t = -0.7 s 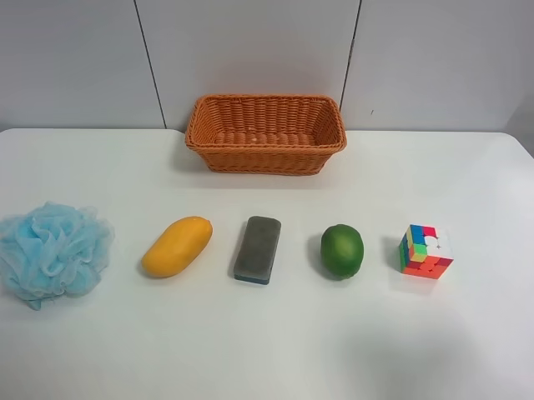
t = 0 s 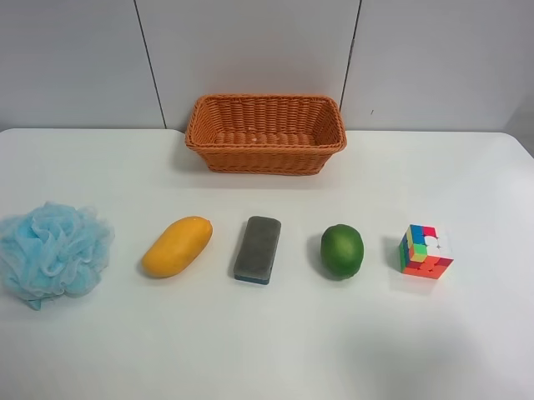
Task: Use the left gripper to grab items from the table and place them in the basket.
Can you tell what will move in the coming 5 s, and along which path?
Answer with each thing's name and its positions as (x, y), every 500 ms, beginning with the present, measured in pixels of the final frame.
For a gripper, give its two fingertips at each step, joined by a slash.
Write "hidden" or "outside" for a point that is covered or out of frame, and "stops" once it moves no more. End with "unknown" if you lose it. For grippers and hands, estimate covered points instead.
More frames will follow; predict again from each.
yellow mango: (177, 247) (177, 247) (177, 247) (177, 247) (177, 247) (177, 247) (179, 247) (190, 199) (207, 118) (228, 96) (252, 114)
black robot gripper: outside outside outside (68, 169)/(132, 186) (111, 204)/(180, 219) (142, 238)/(203, 252) (157, 242)/(206, 254) (171, 192)/(214, 202) (187, 111)/(231, 120) (208, 89)/(250, 97) (233, 107)/(271, 112)

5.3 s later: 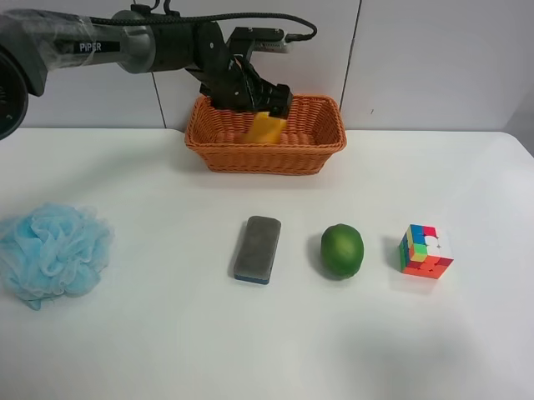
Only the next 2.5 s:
yellow mango: (267, 126) (281, 131) stops
black robot gripper: (249, 118)/(284, 122) (202, 76)/(260, 81) (74, 61)/(148, 70) outside outside outside

